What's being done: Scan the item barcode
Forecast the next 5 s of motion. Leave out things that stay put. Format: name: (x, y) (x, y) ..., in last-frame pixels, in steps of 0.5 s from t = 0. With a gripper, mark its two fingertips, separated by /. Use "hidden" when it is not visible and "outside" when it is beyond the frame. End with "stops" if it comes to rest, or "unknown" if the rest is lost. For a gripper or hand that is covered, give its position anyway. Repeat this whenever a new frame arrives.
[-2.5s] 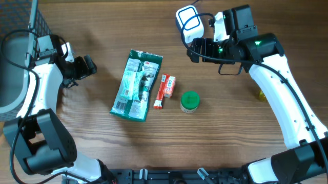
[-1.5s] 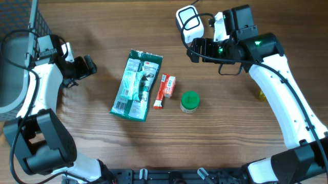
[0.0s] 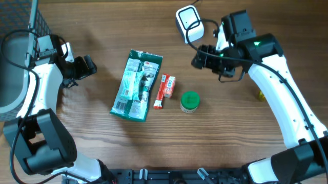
robot's right gripper: (193, 64)/(212, 70) (174, 96)/(196, 97) (175, 94)/(202, 97) (176, 103)/(200, 104) (185, 99)/(202, 99) (183, 94)/(204, 94) (177, 92)/(201, 94) (178, 95)/(201, 96) stops

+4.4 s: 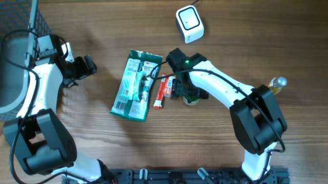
green-lidded jar: (191, 96) (191, 96) (191, 96) (191, 95) (191, 95) (189, 94) (184, 94) (183, 94) (184, 94) (192, 92) (202, 70)
robot's right gripper: (179, 95)/(200, 96) (180, 96)/(201, 97) (179, 97)/(200, 98) (179, 98)/(198, 99) (180, 98)/(197, 99) (184, 89)/(198, 96) (173, 89)/(183, 102) (172, 89)/(183, 101) (172, 89)/(183, 101) (185, 91)/(198, 100) (197, 70)/(213, 76)

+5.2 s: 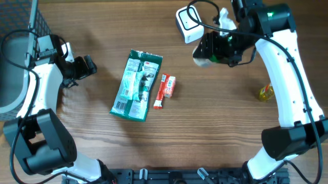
green-lidded jar: (206, 57) hidden (192, 6) (191, 7) (191, 4) hidden (239, 108) (239, 108) (241, 107) (245, 108) (258, 116)
robot's right gripper: (196, 54)/(212, 58) (191, 3)/(207, 3) (183, 8)/(197, 7) (182, 10)/(196, 9) outside (230, 73)/(248, 74) (230, 106)/(246, 109) (228, 103)/(250, 107) (227, 80)/(227, 80) (230, 103)/(231, 103) (247, 112)/(249, 112)

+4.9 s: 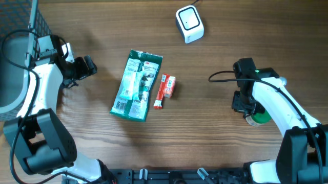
small pink-red packet: (170, 86) (170, 86) (170, 86) hidden hidden hidden hidden hidden (184, 100) stops
robot's right gripper: (247, 111)/(249, 112) (194, 84)/(199, 86) (158, 80)/(171, 83) (158, 78)/(171, 81) (159, 78)/(174, 80) (163, 84)/(172, 85) (182, 83)/(186, 82) (189, 97)/(196, 94) (183, 98)/(195, 94) (188, 98)/(194, 97) (186, 101)/(191, 101)

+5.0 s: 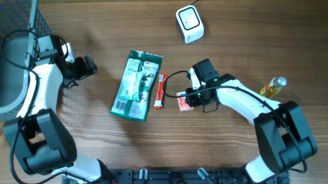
small pink-red packet: (184, 101) (184, 101) (184, 102) (177, 92) (177, 91) (177, 91) (177, 89) (185, 71) (193, 11) hidden hidden
robot's right gripper: (186, 101)/(191, 101) (187, 101)/(190, 101) (189, 102)/(189, 102) (181, 91)/(181, 91) (181, 90)/(181, 91) (181, 90)/(181, 90) (183, 90)/(184, 90) (192, 73)/(192, 73) (201, 9)/(202, 9) (194, 13)/(194, 12) (197, 18)/(198, 18)

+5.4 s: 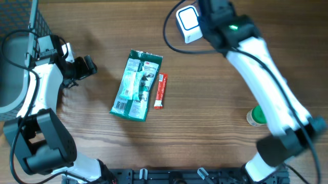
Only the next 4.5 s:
small pink-red packet: hidden hidden (228, 106) (229, 106) hidden hidden (241, 104) (241, 104) hidden hidden
long red stick sachet: (160, 91) (160, 91) (160, 91) (160, 91) (160, 91) (160, 91) (160, 91) (161, 94) (162, 100) (164, 106)
robot's right gripper: (217, 15)/(218, 15) (227, 81)/(228, 81) (219, 101)/(226, 99) (209, 100)/(209, 100) (234, 113)/(236, 113) (162, 82)/(171, 84) (154, 94)/(162, 96) (157, 101)/(164, 102) (159, 103)/(159, 103) (171, 118)/(171, 118)

